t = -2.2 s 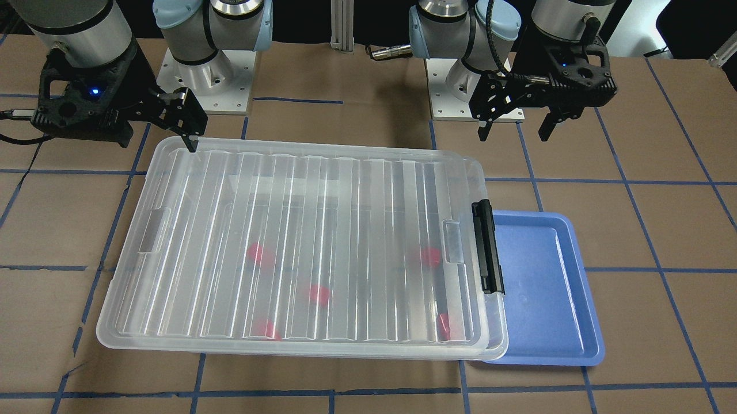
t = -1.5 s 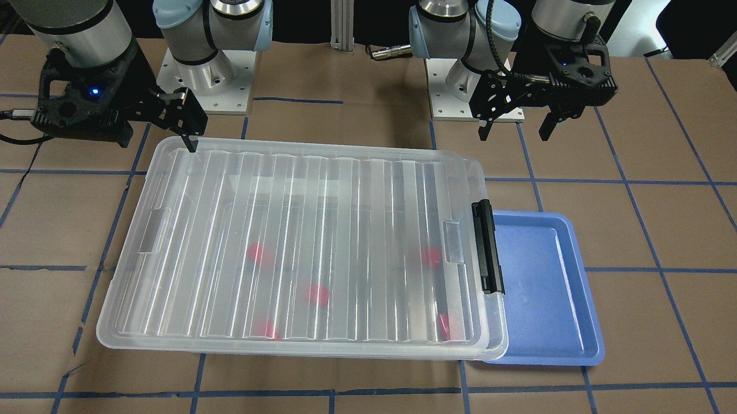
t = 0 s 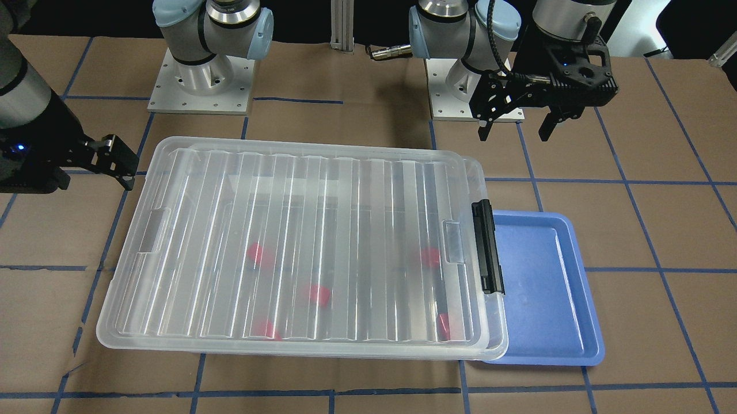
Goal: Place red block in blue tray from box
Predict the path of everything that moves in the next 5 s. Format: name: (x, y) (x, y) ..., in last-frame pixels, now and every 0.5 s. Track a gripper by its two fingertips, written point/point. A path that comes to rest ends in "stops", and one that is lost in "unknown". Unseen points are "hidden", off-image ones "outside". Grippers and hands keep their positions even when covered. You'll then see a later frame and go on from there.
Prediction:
clear plastic box lid: (302, 244) (302, 244) (302, 244) (298, 243) (294, 243) (279, 242) (263, 242) (245, 241) (225, 240) (219, 240) (214, 240)
robot's left gripper: (539, 138)/(483, 138) (538, 139)/(483, 139) (539, 139)/(483, 139) (539, 139)/(484, 138) (539, 139)/(484, 138) (539, 138)/(484, 138) (538, 138)/(483, 137) (538, 138)/(483, 137) (538, 138)/(482, 137) (524, 143)/(470, 131) (498, 150)/(457, 121)
robot's right gripper: (129, 183)/(69, 182) (148, 201)/(93, 200) (156, 206)/(104, 205) (143, 208)/(91, 206) (138, 209)/(86, 207) (131, 212)/(79, 210) (115, 214)/(62, 214) (97, 212)/(42, 213) (78, 212)/(21, 215) (61, 213)/(3, 216) (43, 214)/outside

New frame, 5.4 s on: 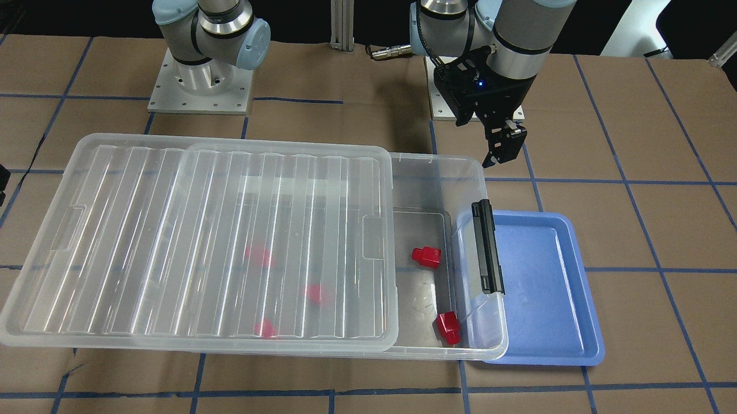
robot's left gripper: (486, 165)/(461, 128) (473, 187)/(460, 147) (450, 212)/(443, 171) (434, 240)/(429, 199) (440, 254)/(433, 214) (437, 266)/(430, 227) (431, 276)/(426, 237) (429, 275)/(425, 239) (428, 270)/(425, 245) (427, 265)/(425, 251) (432, 257)/(430, 242)
robot's right gripper: (1, 202)/outside (51, 175)/outside (151, 168)/(84, 158) (184, 161)/(121, 152) (189, 153)/(127, 145) stops

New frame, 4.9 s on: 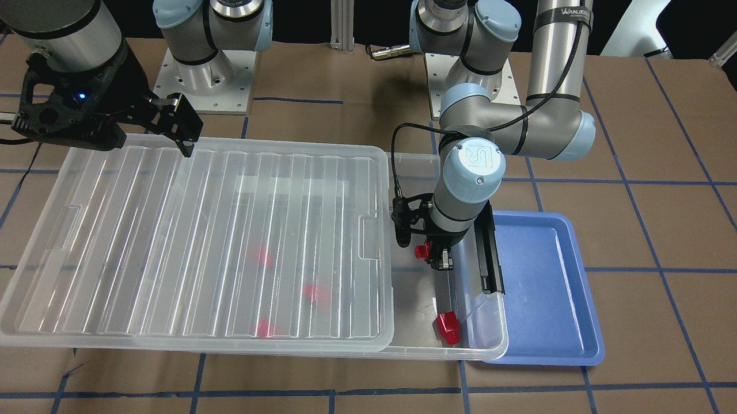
red block: (428, 252) (436, 228) (459, 214) (517, 221) (556, 232) (540, 250) (525, 269) (521, 272) stops
robot's left gripper: (431, 260)/(429, 245) (438, 239)/(435, 222) (455, 220)/(451, 203) (530, 231)/(525, 213) (559, 241)/(554, 223) (543, 267)/(540, 250) (524, 278)/(521, 263) (520, 282)/(517, 264) (532, 287)/(524, 246) (552, 253)/(541, 209) (565, 200)/(551, 153)
robot's right gripper: (187, 151)/(125, 143) (188, 151)/(125, 143) (188, 151)/(125, 143) (187, 152)/(125, 143) (166, 154)/(103, 147) (83, 162)/(15, 164) (3, 182)/outside outside (11, 206)/outside (29, 203)/outside (40, 203)/outside

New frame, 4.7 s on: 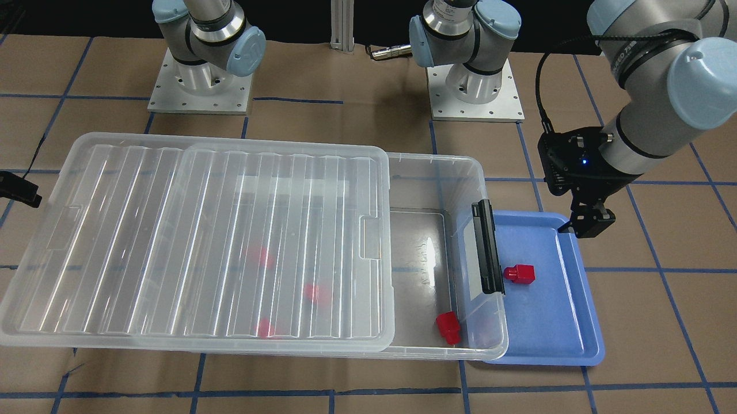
clear plastic box lid: (207, 240) (220, 241) (234, 241) (248, 242) (264, 242) (280, 242) (290, 243) (295, 243) (299, 244) stops
robot's left gripper: (561, 228)/(548, 181) (556, 191)/(541, 145) (520, 180)/(491, 138) (489, 165)/(442, 136) (486, 150)/(431, 138) (491, 138)/(436, 137) (493, 138)/(437, 138) (493, 139)/(438, 139) (494, 140)/(438, 139) (493, 141)/(438, 140) (510, 147)/(454, 147)
robot's right gripper: (35, 203)/outside (46, 204)/outside (63, 207)/(15, 201) (79, 211)/(31, 204) (96, 214)/(47, 207) (106, 217)/(59, 210) (126, 219)/(79, 212) (123, 221)/(74, 214) (85, 216)/(29, 209) (87, 174)/(23, 167) (147, 155)/(84, 147)

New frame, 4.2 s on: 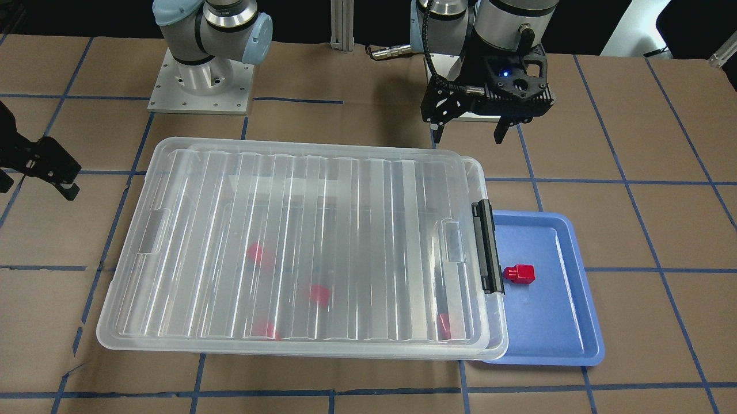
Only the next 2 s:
robot's left gripper: (494, 141)/(438, 140) (498, 143)/(443, 142) (511, 146)/(456, 147) stops
robot's right gripper: (75, 198)/(14, 191) (116, 162)/(51, 155) (171, 151)/(108, 142) (189, 150)/(125, 141) (188, 150)/(125, 142)

